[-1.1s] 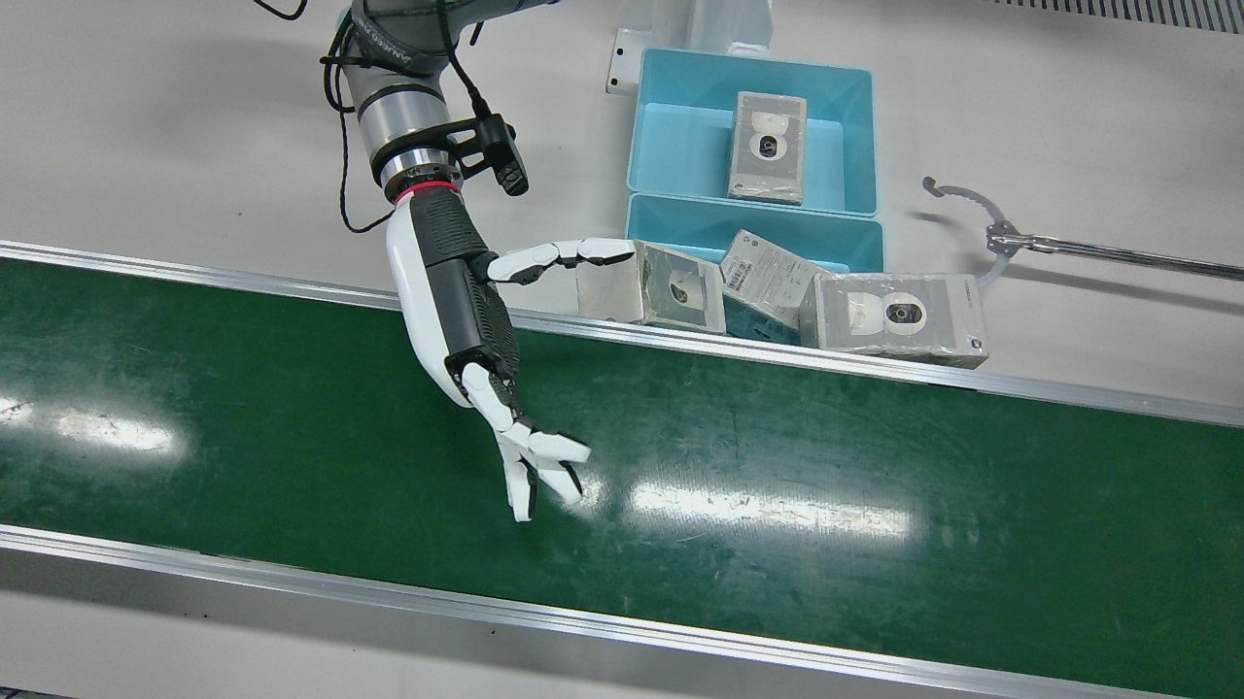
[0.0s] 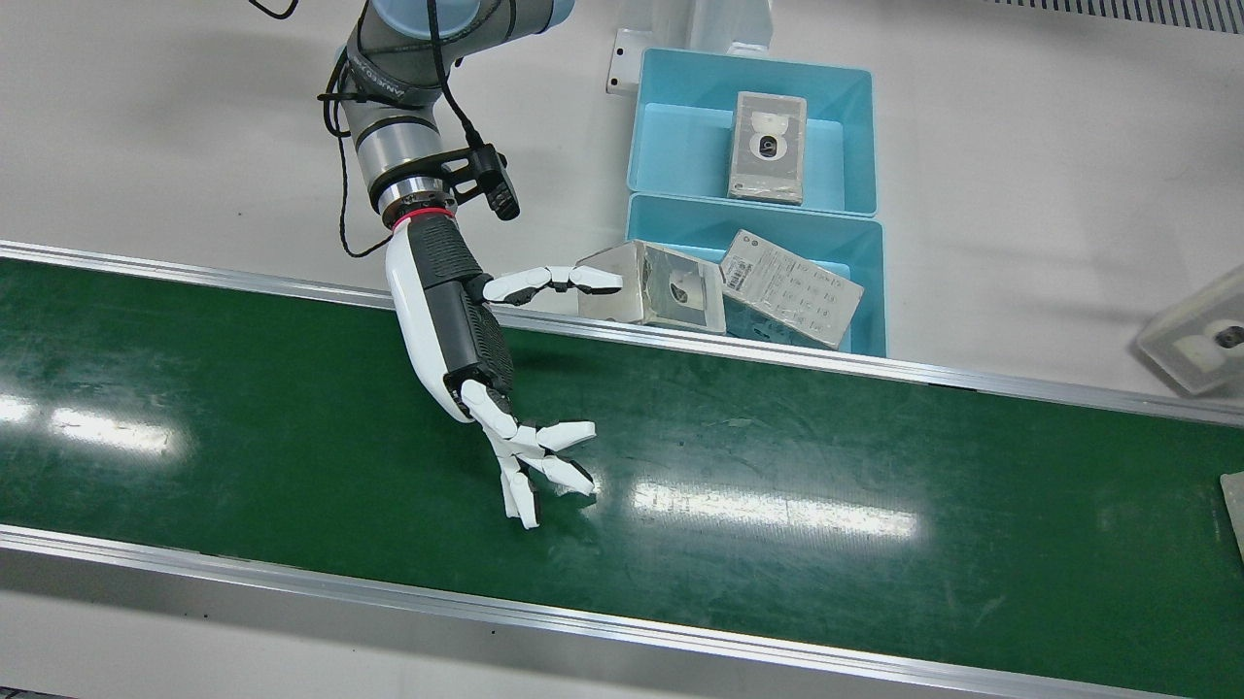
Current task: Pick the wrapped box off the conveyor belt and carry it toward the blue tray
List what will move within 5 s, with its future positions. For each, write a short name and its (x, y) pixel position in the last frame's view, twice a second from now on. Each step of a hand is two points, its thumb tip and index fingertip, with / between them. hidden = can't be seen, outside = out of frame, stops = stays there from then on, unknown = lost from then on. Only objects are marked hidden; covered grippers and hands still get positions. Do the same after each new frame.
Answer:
large plastic-wrapped box: (1238, 516) (1215, 503) (1174, 489) (1121, 475) (1056, 463) (971, 452) (887, 439) (802, 427) (716, 415) (653, 393) (616, 362)
small grey box with bear picture: (768, 148) (768, 148) (768, 148) (768, 148) (768, 148) (760, 145) (737, 138) (820, 94) (1032, 156) (1189, 259) (1191, 269)
long metal reacher tool: hidden (956, 311) (983, 276) (1029, 216) (1051, 160) (1021, 126) (983, 120) (1034, 78) (1145, 31) (1169, 40) (1073, 100)
white five-fingered robot hand: (622, 282)/(595, 429) (634, 279)/(603, 452) (641, 286)/(610, 472) (642, 300)/(616, 488) (641, 308)/(619, 497) (636, 308)/(614, 492) (631, 312)/(608, 488) (629, 316)/(603, 490) (630, 318)/(604, 489) (612, 310)/(602, 463) (572, 295)/(587, 413)

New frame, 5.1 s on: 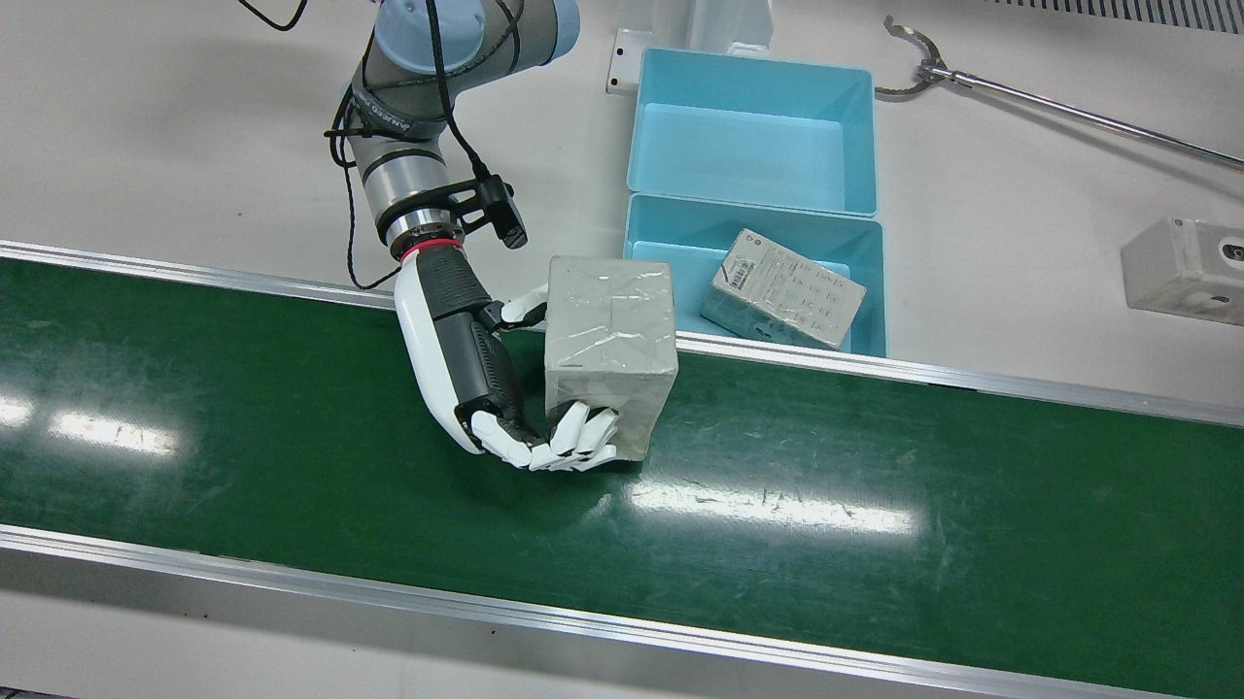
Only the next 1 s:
large plastic-wrapped box: (610, 357) (684, 239) (744, 142)
white five-fingered robot hand: (566, 293)/(585, 406) (627, 189)/(662, 286) (678, 103)/(725, 186)

